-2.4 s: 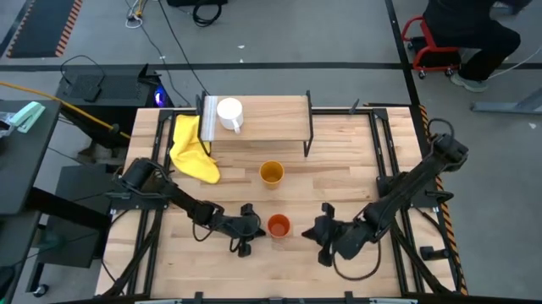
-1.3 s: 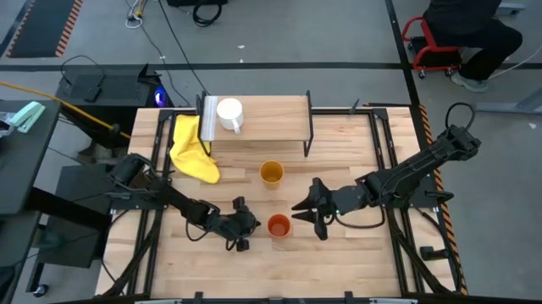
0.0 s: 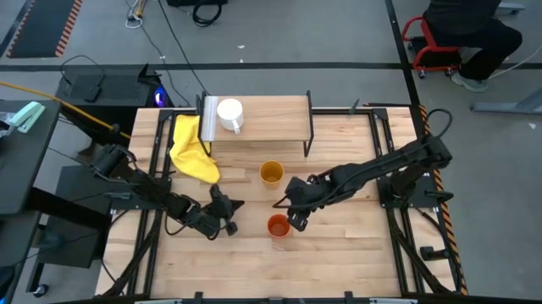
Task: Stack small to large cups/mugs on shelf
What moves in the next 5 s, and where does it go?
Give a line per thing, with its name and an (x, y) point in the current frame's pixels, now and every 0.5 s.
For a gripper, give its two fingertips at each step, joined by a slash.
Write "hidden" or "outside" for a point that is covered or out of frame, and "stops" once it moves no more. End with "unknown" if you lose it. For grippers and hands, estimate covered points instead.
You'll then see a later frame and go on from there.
orange plastic cup: (279, 227) (279, 227) (279, 227) (279, 227) (279, 227) (279, 227) (280, 227) (283, 228) (285, 228) (288, 224) (286, 204)
robot's left gripper: (244, 202)/(244, 203) (242, 192)/(242, 193) (246, 203)/(246, 203) (250, 221)/(250, 222) stops
robot's right gripper: (291, 212)/(294, 207) (292, 215)/(294, 210) (290, 221)/(293, 215) (287, 220)/(290, 215) (286, 221)/(288, 216) (285, 223)/(288, 217) (285, 219)/(287, 216) (287, 218)/(287, 217) (288, 219)/(288, 218) (291, 214)/(291, 213) (291, 192)/(291, 192)

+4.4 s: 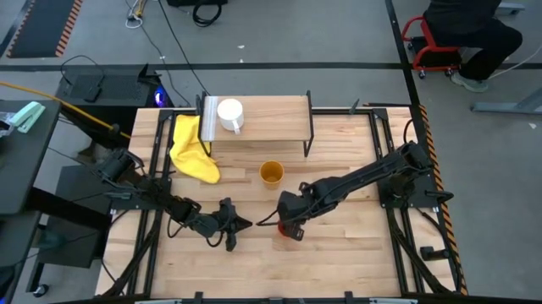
orange plastic cup: (289, 227) (286, 212) (287, 172) (289, 133) (285, 99) (277, 112) (271, 112) (270, 113) stops
robot's left gripper: (252, 224)/(252, 224) (252, 223)/(252, 224) (252, 223)/(252, 224) (253, 220)/(253, 221) (256, 207)/(256, 208) (255, 204)/(255, 204) stops
robot's right gripper: (291, 216)/(291, 216) (289, 199)/(289, 199) (289, 161)/(289, 161) (297, 113)/(297, 113) (295, 92)/(295, 92) (284, 107)/(284, 107) (275, 102)/(275, 102) (276, 104)/(276, 104) (277, 105)/(277, 105) stops

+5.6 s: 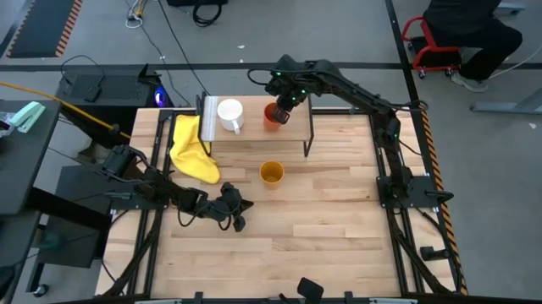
orange plastic cup: (274, 117) (271, 116) (269, 115) (268, 115) (266, 115) (265, 114) stops
robot's right gripper: (278, 108)/(278, 107) (279, 102)/(279, 101) (273, 104)/(274, 103) (272, 106)/(272, 105) (270, 106)/(270, 105) (268, 105)/(269, 103) (265, 103)/(266, 100) (268, 99)/(270, 95) (280, 94)/(281, 93) (291, 94)/(292, 94) (297, 107)/(297, 107)

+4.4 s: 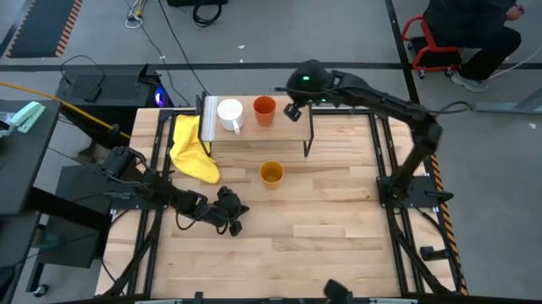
robot's left gripper: (249, 209)/(249, 209) (249, 206)/(250, 206) (250, 203)/(250, 204) (250, 201)/(250, 202) (250, 202)/(250, 202) (250, 202)/(250, 202) (250, 201)/(250, 202) (248, 194)/(248, 194) (231, 173)/(231, 173) (213, 153)/(214, 153) (199, 135)/(199, 135)
robot's right gripper: (288, 96)/(288, 96) (299, 104)/(299, 104) (287, 109)/(287, 108) (278, 111)/(278, 111) (276, 111)/(276, 111) (275, 113)/(275, 113) (274, 114)/(274, 114) (280, 116)/(280, 115) (291, 118)/(291, 117) (289, 124)/(289, 124) (291, 126)/(292, 125)

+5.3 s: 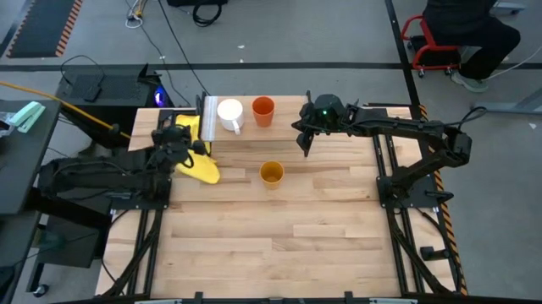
orange plastic cup: (263, 111) (265, 111) (268, 111) (271, 111) (276, 111) (280, 111) stops
white mug: (230, 114) (233, 114) (235, 114) (238, 114) (243, 114) (247, 115) stops
wooden shelf with black legs: (256, 120) (258, 120) (261, 119) (263, 119) (268, 119) (272, 120) stops
robot's left gripper: (189, 126)/(190, 126) (192, 126)/(193, 126) (202, 127)/(203, 127) (208, 127)/(209, 127) (213, 128)/(213, 128) (221, 128)/(221, 128) stops
robot's right gripper: (291, 126)/(292, 126) (291, 126)/(292, 126) (291, 126)/(292, 126) (292, 127)/(293, 127) (292, 127)/(292, 127) (291, 126)/(291, 126) (281, 128)/(281, 127) (268, 136)/(268, 136) (264, 128)/(264, 128) (260, 128)/(260, 128) (257, 133)/(257, 133)

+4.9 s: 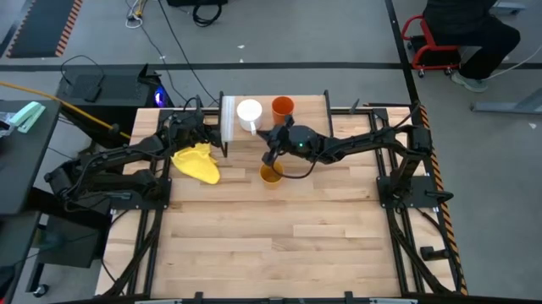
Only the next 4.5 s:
robot's left gripper: (220, 127)/(220, 127) (220, 127)/(220, 127) (220, 127)/(220, 127) (219, 127)/(220, 128) (210, 135)/(211, 135) (207, 150)/(207, 151) (215, 171)/(215, 171) (216, 182)/(217, 182) (222, 180)/(222, 181) (222, 178)/(222, 179)
robot's right gripper: (258, 132)/(258, 132) (258, 135)/(258, 135) (286, 127)/(286, 127) (302, 120)/(302, 120) (303, 129)/(304, 128) (300, 145)/(300, 144) (296, 154)/(296, 153) (284, 154)/(285, 153) (274, 162)/(276, 158) (279, 160)/(282, 156)

